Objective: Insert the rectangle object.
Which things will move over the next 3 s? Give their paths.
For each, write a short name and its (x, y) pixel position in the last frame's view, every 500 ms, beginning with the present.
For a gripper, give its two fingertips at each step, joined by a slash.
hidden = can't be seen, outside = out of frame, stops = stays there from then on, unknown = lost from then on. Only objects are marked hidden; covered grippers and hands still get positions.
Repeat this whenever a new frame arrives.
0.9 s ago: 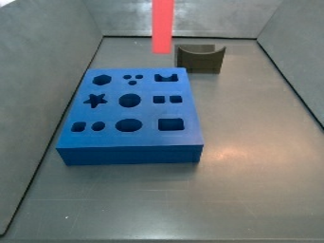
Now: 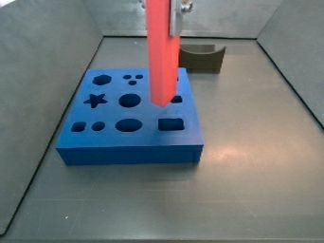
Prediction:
red rectangular peg: (164, 50) (166, 70) (168, 82) (169, 83) (171, 85) (171, 95) (169, 104)
robot gripper: (176, 35)/(151, 29) (175, 61)/(157, 54) (173, 78)/(163, 68) (170, 78)/(168, 67) (172, 80)/(172, 69) (171, 92)/(172, 80) (168, 102)/(169, 91)

